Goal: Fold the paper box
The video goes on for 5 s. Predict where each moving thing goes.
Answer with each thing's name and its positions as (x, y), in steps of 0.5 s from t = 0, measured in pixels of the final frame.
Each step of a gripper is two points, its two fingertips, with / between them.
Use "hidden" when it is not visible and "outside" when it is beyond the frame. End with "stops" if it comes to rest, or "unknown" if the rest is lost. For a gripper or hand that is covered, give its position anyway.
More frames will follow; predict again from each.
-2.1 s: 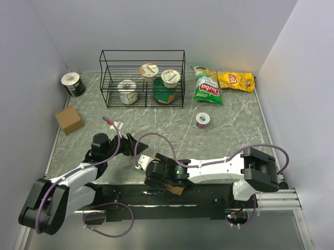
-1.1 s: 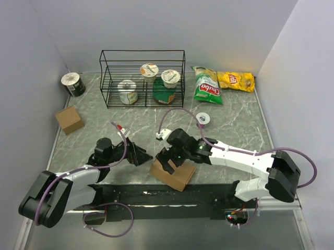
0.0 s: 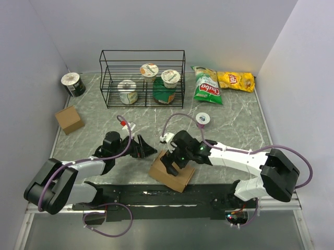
flat brown cardboard box: (172, 171) (171, 170) (169, 170) (169, 169) (169, 169) (170, 168) (174, 169) (176, 169) (177, 168) (177, 166) (171, 162)
robot's left gripper: (148, 149)/(157, 150) (148, 151)/(156, 152) (150, 152)/(158, 153) (149, 155)/(158, 155) (147, 154)/(156, 153) (149, 155)/(156, 153) (149, 155)/(156, 153) (149, 154)/(156, 152) (153, 158)/(159, 155) (164, 157)/(168, 155) (166, 155)/(169, 151)
robot's right gripper: (168, 172)/(177, 159) (166, 170)/(177, 157) (185, 164)/(201, 166) (183, 170)/(196, 177) (183, 169)/(189, 173) (187, 168)/(191, 171) (192, 167)/(195, 170) (194, 168)/(196, 169) (197, 168)/(199, 169) (198, 167)/(200, 169) (195, 158)/(208, 161)

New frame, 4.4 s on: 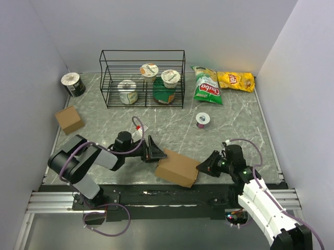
flat brown cardboard box: (178, 168) (173, 163) (168, 158) (163, 154) (162, 152) (162, 151) (164, 151) (170, 149) stops
robot's left gripper: (162, 159)/(167, 156) (167, 156)/(169, 153) (155, 145)/(158, 140) (147, 149)/(149, 142) (144, 152)/(146, 144) (145, 153)/(146, 145) (145, 153)/(147, 139) (131, 136)/(137, 125) (129, 137)/(136, 129) (128, 134)/(135, 127) (128, 129)/(137, 124)
robot's right gripper: (197, 168)/(199, 169) (198, 163)/(210, 168) (171, 158)/(183, 144) (159, 169)/(166, 150) (156, 169)/(162, 149) (159, 166)/(163, 149) (162, 161)/(165, 149) (171, 152)/(175, 141) (166, 153)/(170, 143) (165, 153)/(171, 140) (164, 151)/(171, 135)

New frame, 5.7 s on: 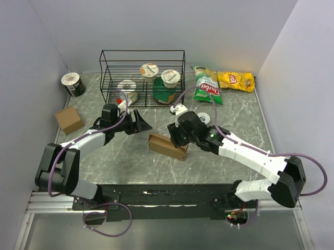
robot's left gripper: (143, 130)/(152, 128) (146, 130)/(153, 128) (146, 130)/(154, 128) (143, 128)/(154, 126) (144, 128)/(154, 126) (144, 132)/(154, 130) (146, 135)/(154, 133) (147, 135)/(154, 133) (147, 134)/(154, 132) (149, 133)/(156, 130) (152, 132)/(156, 130)
robot's right gripper: (171, 140)/(179, 135) (177, 139)/(186, 137) (181, 143)/(189, 141) (188, 142)/(195, 141) (185, 137)/(201, 138) (181, 145)/(193, 150) (178, 144)/(189, 149) stops

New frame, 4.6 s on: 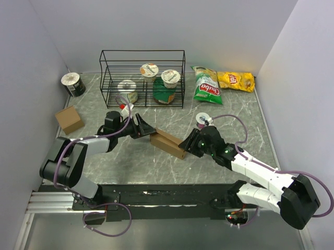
robot's right gripper: (180, 145)/(186, 149) (180, 145)/(186, 149) (180, 145)/(187, 149) (181, 146)/(188, 150) (182, 143)/(193, 148) (187, 140)/(195, 145) (187, 142)/(191, 145) (187, 143)/(189, 144) stops

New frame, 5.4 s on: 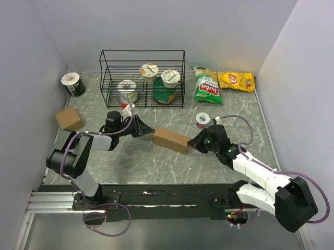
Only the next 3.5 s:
flat brown cardboard box: (171, 140) (171, 140) (171, 140) (170, 143) (172, 143) (169, 139) (166, 135) (163, 131)
robot's left gripper: (153, 131)/(154, 131) (153, 131)/(154, 130) (153, 131)/(154, 131) (150, 138)/(151, 138) (144, 152)/(152, 151) (149, 148)/(155, 146) (134, 135)/(143, 132) (115, 119)/(127, 114)
robot's right gripper: (188, 143)/(189, 144) (188, 143)/(189, 143) (189, 144)/(189, 144) (187, 149)/(188, 149) (187, 159)/(196, 162) (182, 151)/(191, 153) (166, 132)/(174, 132) (181, 122)/(192, 123)

